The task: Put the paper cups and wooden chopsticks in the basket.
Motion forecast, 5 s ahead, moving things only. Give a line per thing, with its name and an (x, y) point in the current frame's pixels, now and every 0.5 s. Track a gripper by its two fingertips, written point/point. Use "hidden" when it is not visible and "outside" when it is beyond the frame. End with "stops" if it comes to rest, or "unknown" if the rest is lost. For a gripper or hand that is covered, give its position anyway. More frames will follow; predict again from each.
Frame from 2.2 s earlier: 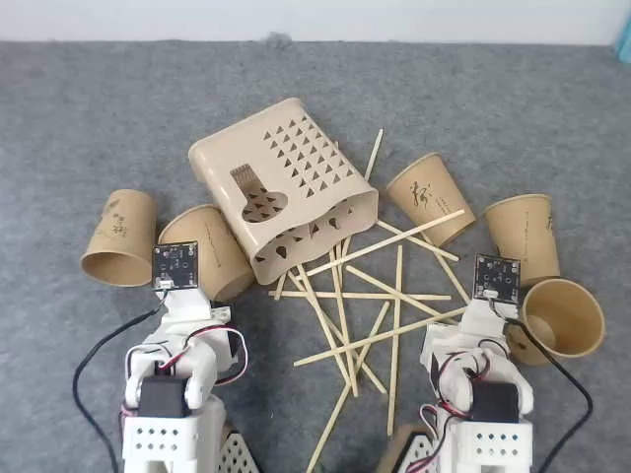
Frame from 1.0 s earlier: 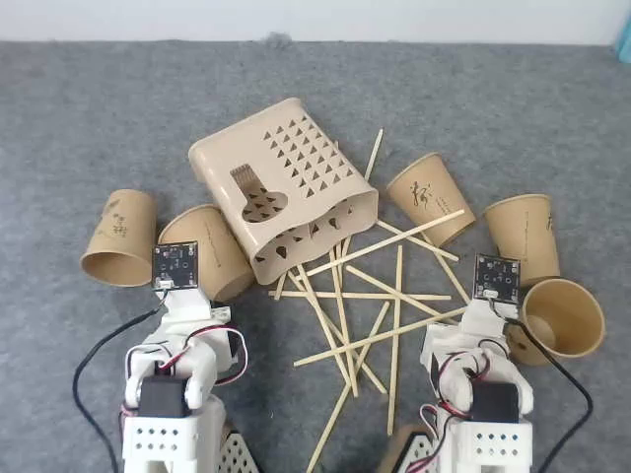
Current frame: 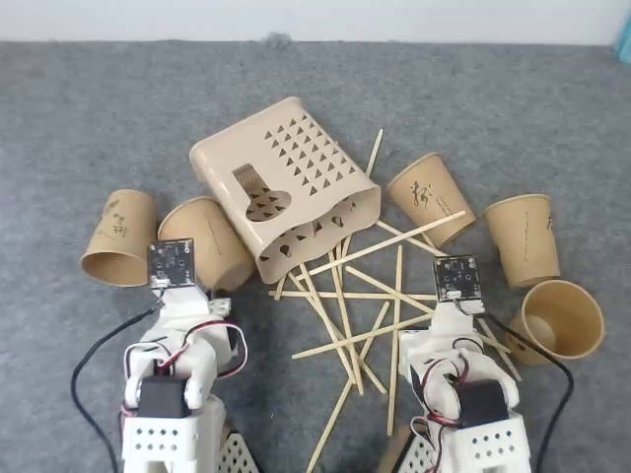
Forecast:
beige plastic basket: (284, 188) (284, 188) (282, 181) (280, 174) (285, 165) (290, 159) (268, 137) (238, 111) (243, 123) stops
brown paper cup: (120, 238) (120, 238) (119, 238) (118, 238) (117, 238) (114, 238) (112, 238) (110, 238) (104, 238) (90, 237) (87, 236)
brown paper cup: (207, 244) (206, 252) (201, 255) (196, 257) (198, 260) (198, 264) stops
wooden chopstick: (385, 243) (385, 243) (383, 247) (382, 250) (388, 260) (392, 274) (391, 285) (389, 293) stops
wooden chopstick: (318, 305) (317, 305) (308, 303) (299, 301) (297, 305) (299, 308) (290, 295) (277, 277) stops
wooden chopstick: (384, 225) (384, 225) (381, 225) (379, 226) (378, 229) (373, 243) (364, 243) (354, 234) stops
left gripper: (199, 292)/(223, 291) (197, 266)/(250, 268) (207, 249)/(254, 249) (217, 232)/(257, 230) (226, 211)/(247, 209) (218, 174)/(228, 171) (193, 139)/(203, 134) (171, 118)/(181, 114) (174, 126)/(189, 122) (168, 117)/(215, 109) (176, 98)/(237, 87)

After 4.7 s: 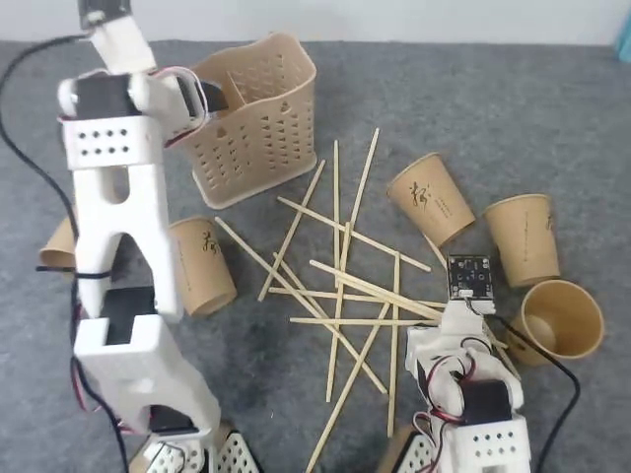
beige plastic basket: (244, 123) (244, 123) (244, 123) (236, 125) (224, 155) (231, 186) (231, 195) (228, 187) (227, 185) (234, 181) (246, 173)
brown paper cup: (196, 266) (196, 266) (196, 266) (194, 268) (192, 285) (195, 304) (200, 316) stops
wooden chopstick: (277, 277) (277, 277) (277, 277) (277, 277) (287, 288) (314, 306) (320, 308) stops
wooden chopstick: (354, 234) (354, 234) (354, 234) (354, 234) (354, 234) (370, 239) (376, 240) (377, 240) (377, 240) (380, 239) (385, 236)
wooden chopstick: (292, 231) (292, 231) (292, 231) (292, 231) (292, 231) (294, 232) (299, 235) (300, 236) stops
left gripper: (168, 111)/(227, 102) (182, 89)/(244, 77) (249, 93)/(292, 83) (272, 99)/(295, 94) (263, 123)/(278, 122) (270, 168)/(284, 173) (263, 182)/(287, 201) (240, 163)/(283, 191) (156, 200)/(208, 201) (129, 206)/(179, 195) (149, 180)/(190, 174)

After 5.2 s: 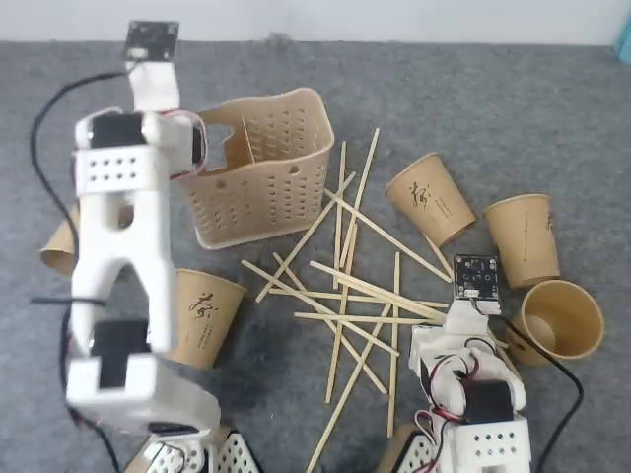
left gripper: (158, 169)/(195, 166) (150, 124)/(198, 118) (128, 163)/(182, 159) (128, 261)/(184, 264) (144, 301)/(184, 296) (154, 301)/(186, 294) stops
right gripper: (438, 325)/(449, 325) (438, 325)/(449, 325) (438, 325)/(449, 325) (443, 324)/(454, 325) (447, 324)/(457, 326) (465, 326)/(476, 329) stops

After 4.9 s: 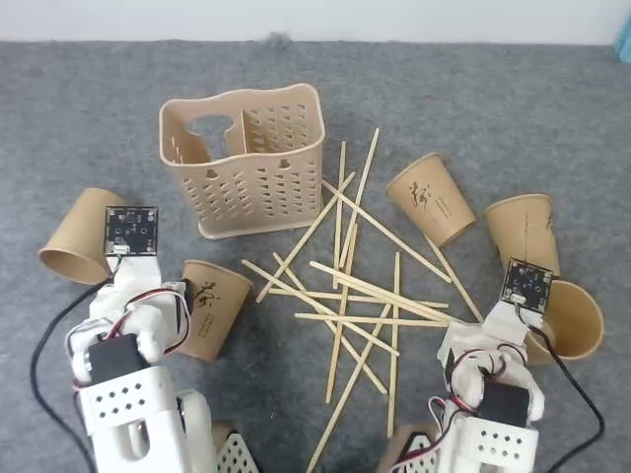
brown paper cup: (556, 321) (556, 321) (556, 321) (556, 321) (556, 321) (556, 321) (556, 321) hidden (555, 321) (554, 308) (562, 243)
right gripper: (465, 326)/(476, 329) (465, 326)/(476, 329) (465, 326)/(476, 329) (452, 325)/(463, 327) (442, 325)/(452, 325) (439, 322)/(453, 320) (460, 306)/(485, 302) (538, 274)/(580, 281) (578, 297)/(615, 311) (581, 292)/(598, 300) (590, 237)/(602, 243)

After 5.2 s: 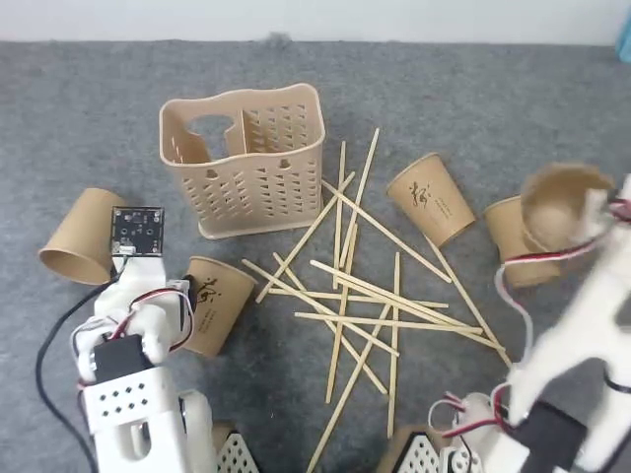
brown paper cup: (565, 217) (379, 125) (291, 105) (276, 118) (277, 118) (277, 118) (277, 118) (275, 115) (274, 116) (276, 120) (277, 123)
left gripper: (159, 297)/(193, 289) (159, 297)/(193, 289) (159, 297)/(193, 289) (159, 297)/(193, 289) (159, 297)/(193, 289) (159, 297)/(193, 289) (159, 297)/(193, 289) (159, 297)/(193, 289) (157, 297)/(191, 290) (153, 299)/(187, 292) (146, 298)/(180, 292)
right gripper: (594, 215)/(603, 220) (410, 106)/(425, 106) (321, 102)/(333, 99) (306, 115)/(322, 108) (314, 122)/(341, 110) (308, 158)/(336, 145) (275, 181)/(296, 169) (276, 149)/(298, 141) (329, 174)/(351, 170) (408, 248)/(428, 248) (471, 308)/(489, 310)

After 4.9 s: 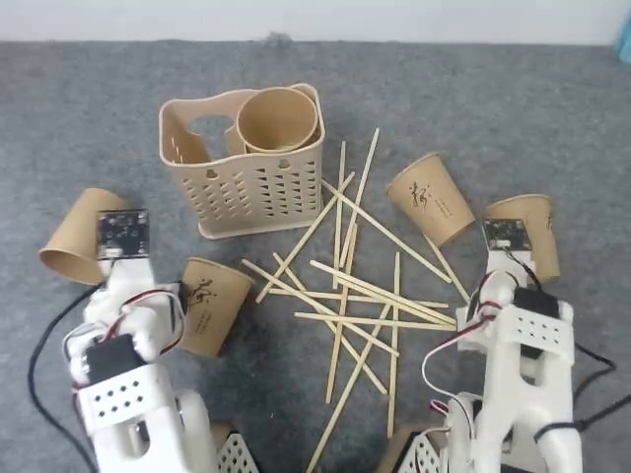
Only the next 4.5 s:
brown paper cup: (87, 236) (87, 236) (87, 236) (86, 236) (71, 236) (49, 240) (36, 240) hidden hidden (258, 84)
left gripper: (150, 300)/(184, 294) (129, 292)/(161, 284) (108, 284)/(139, 274) (90, 272)/(118, 261) (82, 250)/(99, 243) (66, 230)/(76, 225) (56, 195)/(66, 191) (104, 152)/(113, 149) (210, 125)/(219, 125) (273, 108)/(283, 110)
right gripper: (471, 307)/(489, 309) (471, 312)/(488, 313) (470, 317)/(488, 317) (469, 323)/(486, 321) (467, 327)/(485, 325) stops

